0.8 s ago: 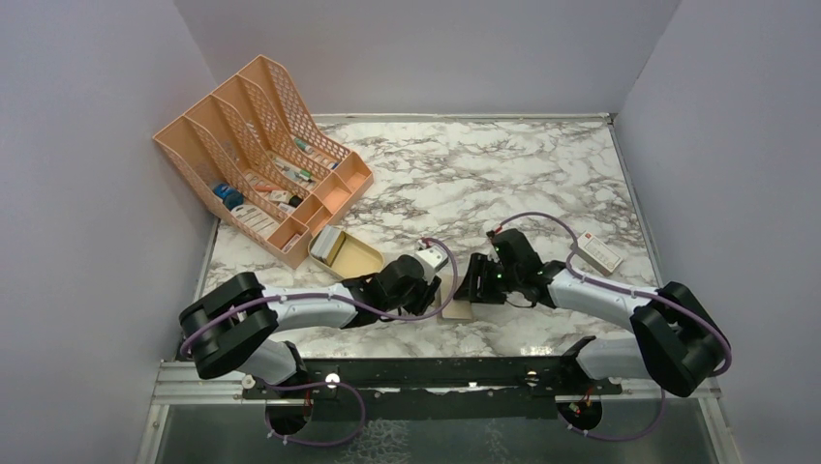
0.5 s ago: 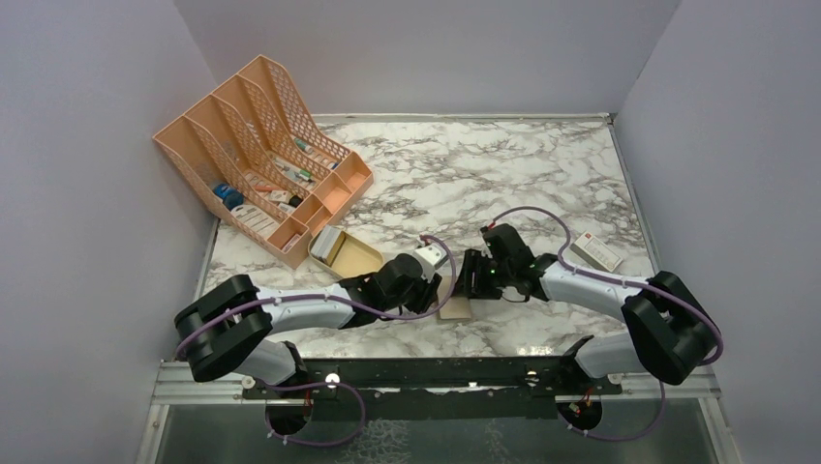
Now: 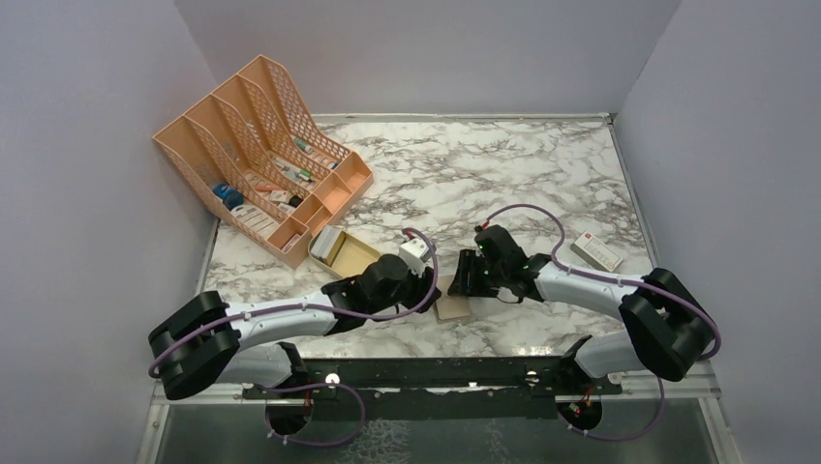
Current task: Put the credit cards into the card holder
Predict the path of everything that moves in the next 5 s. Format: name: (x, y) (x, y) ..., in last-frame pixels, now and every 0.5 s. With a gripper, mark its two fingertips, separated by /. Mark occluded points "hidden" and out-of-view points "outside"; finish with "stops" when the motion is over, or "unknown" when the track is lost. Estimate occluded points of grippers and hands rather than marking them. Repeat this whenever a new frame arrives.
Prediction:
robot's right gripper: (451, 291)/(467, 292) (451, 291)/(466, 292) (452, 291)/(467, 292) (457, 292)/(469, 293) (441, 291)/(449, 292) (439, 292)/(445, 293) (441, 293)/(442, 293) (441, 293)/(442, 293) (447, 292)/(449, 292) stops

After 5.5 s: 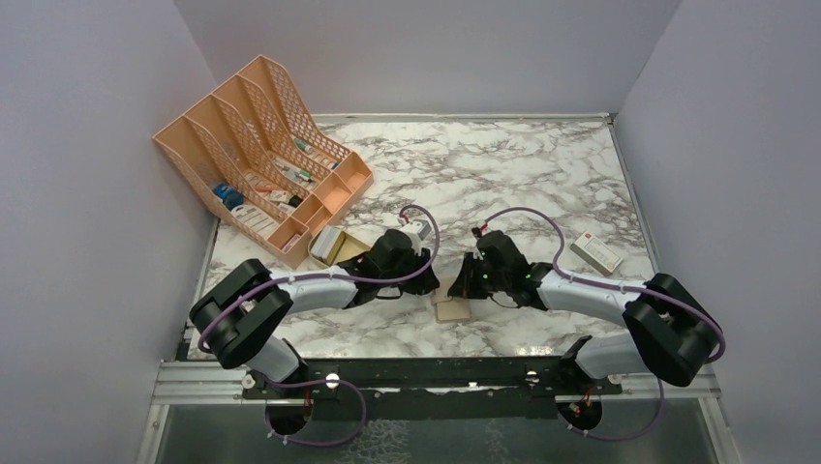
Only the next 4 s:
robot's left gripper: (433, 282)/(439, 284) (441, 288)/(444, 289) (444, 295)/(446, 296) stops

